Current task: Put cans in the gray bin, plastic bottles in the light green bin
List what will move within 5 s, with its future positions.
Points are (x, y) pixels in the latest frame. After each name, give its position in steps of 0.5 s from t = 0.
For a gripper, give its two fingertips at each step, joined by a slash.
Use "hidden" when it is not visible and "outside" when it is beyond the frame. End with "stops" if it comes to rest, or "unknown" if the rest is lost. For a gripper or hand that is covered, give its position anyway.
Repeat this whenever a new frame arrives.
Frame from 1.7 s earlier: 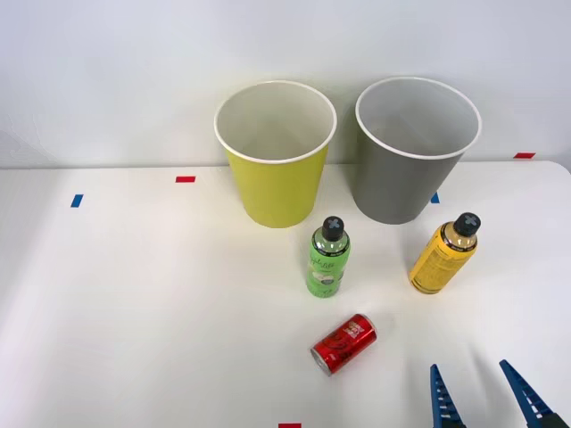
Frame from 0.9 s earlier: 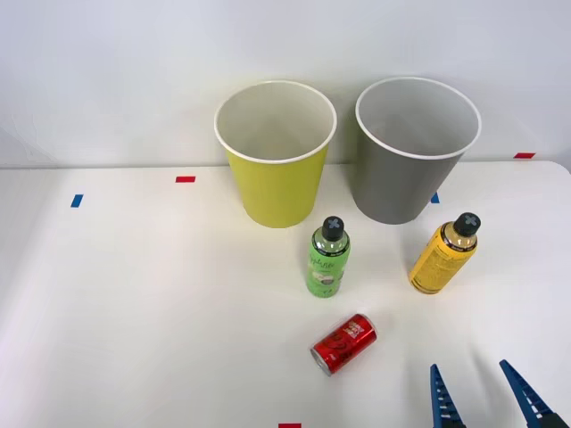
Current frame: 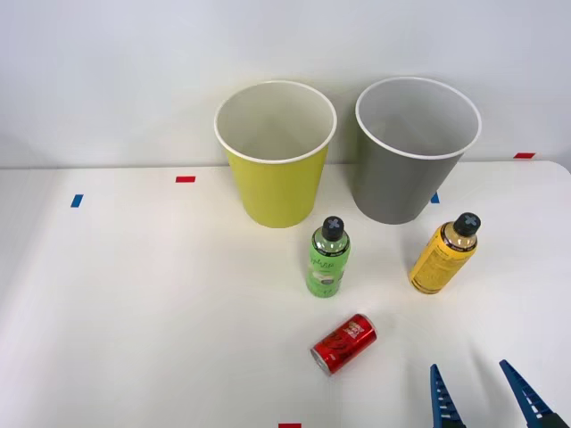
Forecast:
robot's right gripper: (438, 369)/(501, 365) (438, 369)/(501, 365) (452, 365)/(516, 364) (464, 350)/(537, 350) (455, 329)/(525, 331) (441, 288)/(506, 289) (430, 261)/(491, 262) (418, 239)/(477, 239) (417, 237)/(474, 236) (439, 237)/(452, 237) (447, 242)/(457, 242)

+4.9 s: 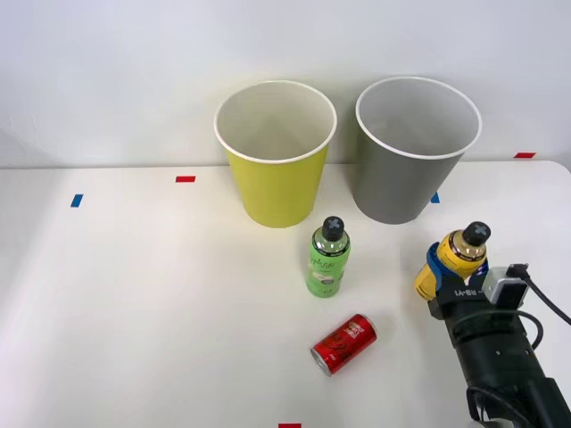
yellow plastic bottle: (452, 262) (434, 206) (415, 149) (394, 95) (334, 69) (277, 49) (272, 98) (269, 140) (272, 166) (276, 179) (276, 179)
robot's right gripper: (445, 242)/(455, 242) (438, 227)/(449, 226) (431, 145)/(442, 145) (379, 69)/(390, 69) (313, 23)/(322, 24) (265, 27)/(274, 27) (247, 31)/(286, 28) (238, 27)/(298, 22) (284, 41)/(345, 37) (383, 110)/(437, 110) (433, 204)/(483, 211)

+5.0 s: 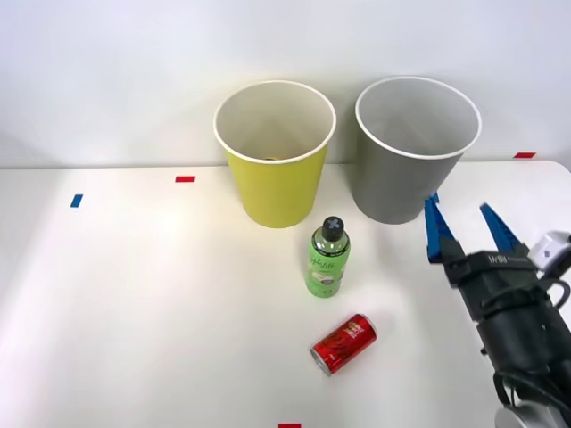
robot's right gripper: (433, 204)/(483, 211) (440, 259)/(498, 266) (445, 282)/(507, 288) (454, 286)/(518, 294) (455, 303)/(516, 316) (432, 325)/(494, 328) (427, 361)/(492, 356) (444, 380)/(514, 386) (441, 384)/(509, 390) stops

